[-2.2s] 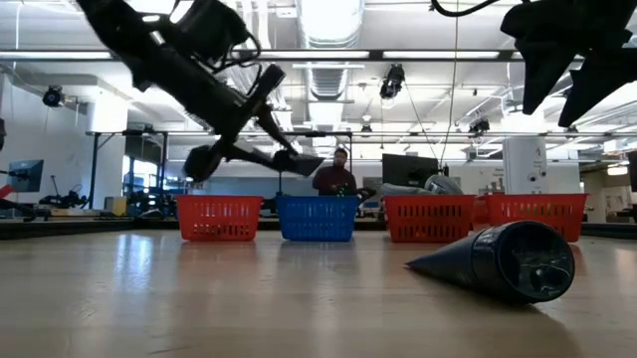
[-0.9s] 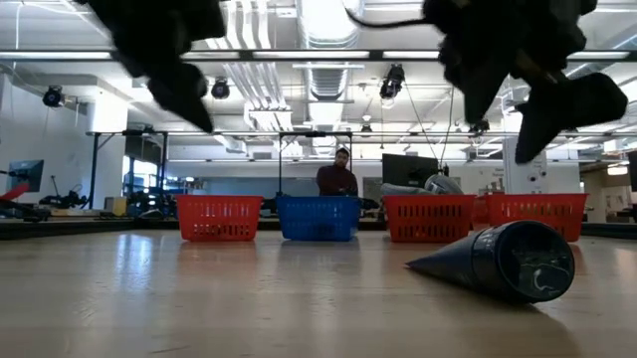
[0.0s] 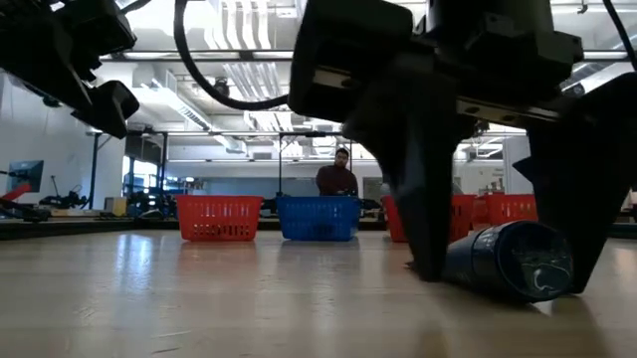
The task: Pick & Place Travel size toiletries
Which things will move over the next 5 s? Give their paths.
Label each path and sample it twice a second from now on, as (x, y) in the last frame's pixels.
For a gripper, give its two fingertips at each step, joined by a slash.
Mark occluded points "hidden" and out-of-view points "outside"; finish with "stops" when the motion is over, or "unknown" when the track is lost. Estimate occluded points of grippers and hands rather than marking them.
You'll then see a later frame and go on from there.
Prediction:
dark navy toiletry tube: (500, 262) (469, 180) (304, 2) (289, 1) (301, 3) (312, 22) (319, 79) (319, 148) (326, 186) hidden hidden
robot's left gripper: (123, 133)/(88, 107) (141, 99)/(97, 65) (208, 23)/(166, 46) outside outside/(273, 0) (286, 5)/(284, 6) (291, 79)/(291, 79) (302, 160)/(302, 160) (311, 185)/(321, 182) (273, 97)/(271, 70) (261, 82)/(265, 75)
robot's right gripper: (452, 277)/(593, 292) (495, 167)/(533, 186) outside outside outside outside outside/(446, 44) (455, 8)/(497, 30) (461, 10)/(499, 30) outside (364, 37)/(377, 55)

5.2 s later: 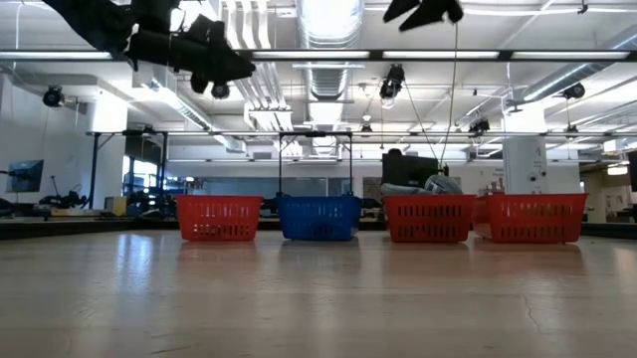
robot's left gripper: (252, 70)/(255, 65) (242, 44)/(246, 39) (220, 46)/(224, 41) (144, 39)/(151, 37) (121, 50)/(129, 49) (116, 112)/(125, 112) (116, 133)/(125, 133) (112, 143)/(122, 143) (113, 143)/(122, 143) (104, 144)/(115, 144) (99, 144)/(110, 144)
robot's right gripper: (381, 26)/(396, 36) outside/(422, 5) (406, 3)/(418, 9) (412, 4)/(426, 12) outside outside/(483, 0) outside/(482, 2) (456, 10)/(480, 15) (460, 14)/(484, 19) stops

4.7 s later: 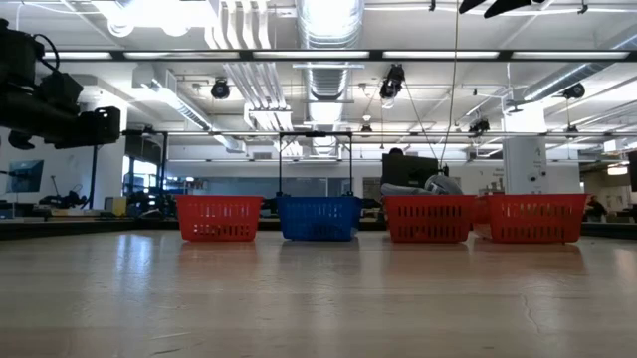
robot's right gripper: (458, 16)/(482, 20) (471, 5)/(495, 10) outside/(511, 7) (491, 13)/(506, 29) (521, 38)/(550, 37) (524, 101)/(556, 99) (526, 125)/(558, 123) (526, 122)/(558, 129) stops

